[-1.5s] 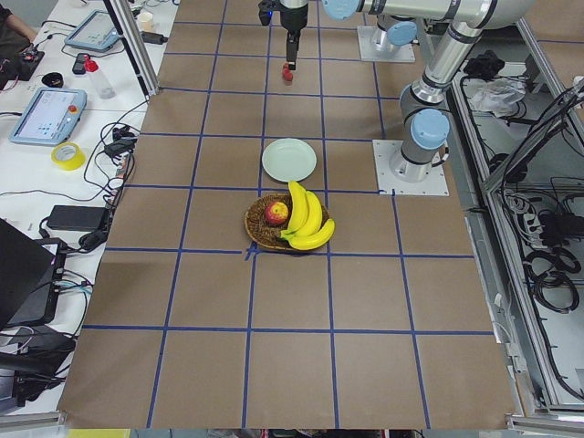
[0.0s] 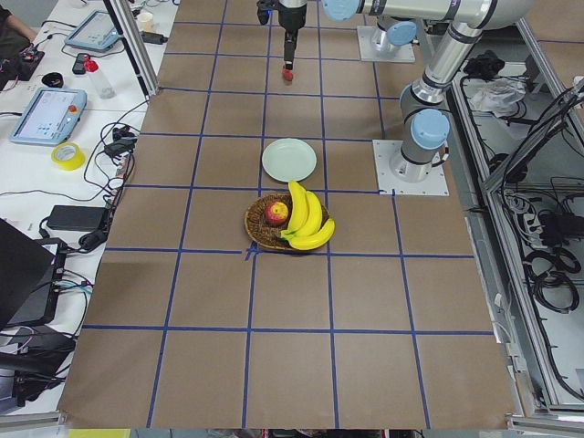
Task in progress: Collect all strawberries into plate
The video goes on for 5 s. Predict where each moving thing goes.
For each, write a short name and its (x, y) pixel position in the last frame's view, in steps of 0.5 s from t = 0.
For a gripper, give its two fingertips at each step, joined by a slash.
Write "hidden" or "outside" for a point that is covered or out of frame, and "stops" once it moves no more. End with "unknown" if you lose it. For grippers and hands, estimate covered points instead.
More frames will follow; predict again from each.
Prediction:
red strawberry: (288, 77) (288, 77) (288, 77) (288, 77) (288, 77) (288, 77) (288, 77) (287, 76) (285, 74) (282, 87) (279, 99)
robot's right gripper: outside outside (262, 26)/(273, 15) (269, 58)/(281, 49) (278, 73)/(293, 65) (281, 83)/(295, 74) (282, 83)/(295, 74) (286, 82)/(292, 78) (282, 80)/(287, 77) (281, 90)/(287, 87) (277, 107)/(283, 104)

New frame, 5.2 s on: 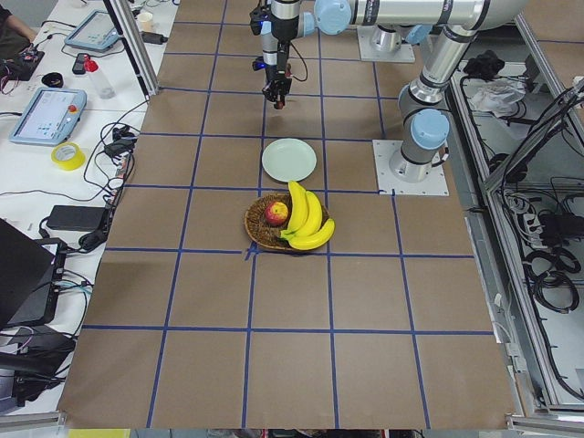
robot's right gripper: (276, 110)/(282, 107) (274, 111)/(284, 105) (269, 105)/(284, 96) (269, 85)/(284, 74) (279, 73)/(295, 62) (281, 76)/(296, 66) (282, 78)/(295, 69) (286, 77)/(292, 73) (283, 76)/(288, 72) (283, 85)/(289, 82) (285, 105)/(291, 102)

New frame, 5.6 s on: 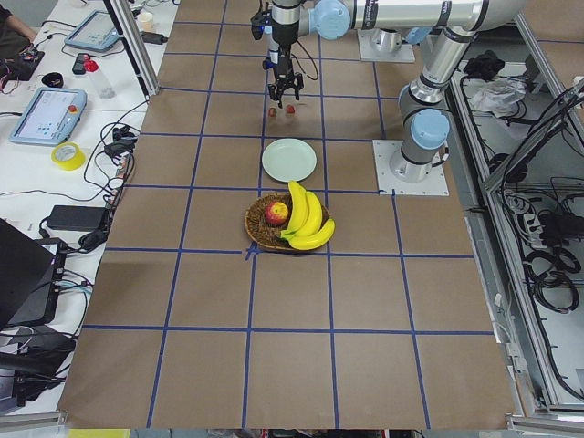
red strawberry: hidden hidden hidden (287, 68) (287, 68) (287, 68) (283, 76) (279, 88) (280, 93) (281, 96) (282, 99)
robot's right gripper: (282, 110)/(296, 103) (276, 97)/(291, 88) (281, 73)/(289, 60) (287, 68)/(292, 56) (284, 73)/(289, 63) (285, 72)/(287, 68) (280, 74)/(282, 71) (277, 93)/(281, 91) (277, 103)/(282, 100) (276, 104)/(285, 98) (271, 93)/(281, 86)

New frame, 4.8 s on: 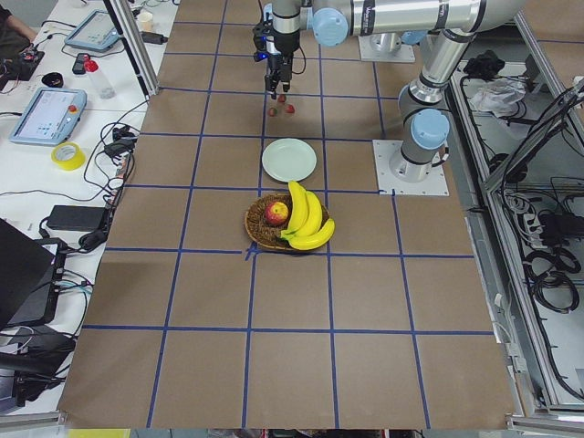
red strawberry: (272, 111) (272, 111) (272, 111) (272, 111) (272, 111) (272, 111) (272, 111) (270, 113) (269, 122) (274, 143) (278, 164)
robot's left gripper: (286, 90)/(288, 72) (280, 90)/(281, 71) (273, 106)/(270, 88) (271, 110)/(266, 92) (277, 115)/(272, 99) (278, 120)/(274, 104) (274, 122)/(270, 108) (268, 117)/(267, 111) (264, 130)/(263, 125) (269, 157)/(269, 150) (277, 169)/(276, 161)
robot's right gripper: (274, 101)/(285, 95) (266, 69)/(275, 62) (266, 25)/(273, 16) outside outside outside stops

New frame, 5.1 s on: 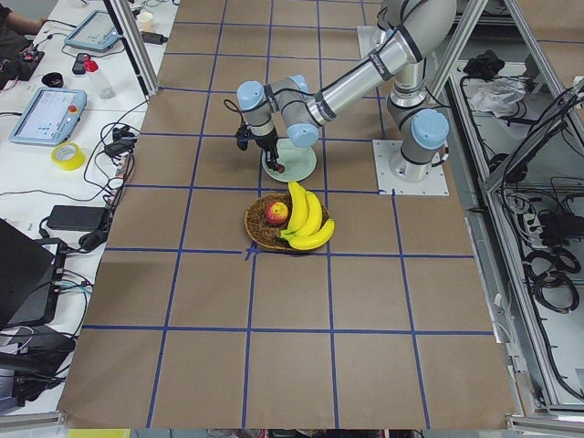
red strawberry: hidden hidden (290, 109) (290, 109) (290, 109) (290, 109) (288, 111) (280, 121) (275, 132) (279, 148) (283, 163)
robot's left gripper: (277, 170)/(276, 160) (273, 161)/(274, 143) (276, 132)/(275, 116) (283, 117)/(282, 101) (289, 118)/(287, 102) (290, 118)/(289, 103) (287, 114)/(287, 108) (269, 115)/(269, 109) (275, 141)/(275, 135) (283, 155)/(284, 149) (277, 149)/(279, 131)

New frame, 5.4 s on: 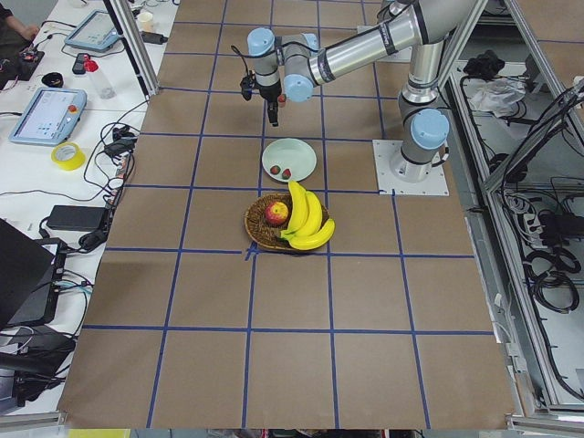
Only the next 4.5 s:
red strawberry: (282, 99) (282, 99) (282, 99) (282, 99) (279, 113) (276, 129) (277, 143) (292, 155) (303, 162) (303, 162)
robot's left gripper: (276, 128)/(276, 110) (280, 106)/(277, 88) (284, 105)/(280, 88) (284, 108)/(281, 95) (275, 105)/(273, 99) (266, 119)/(265, 114) (278, 151)/(277, 145) (281, 155)/(280, 140) (268, 129)/(267, 109) (274, 90)/(277, 72)

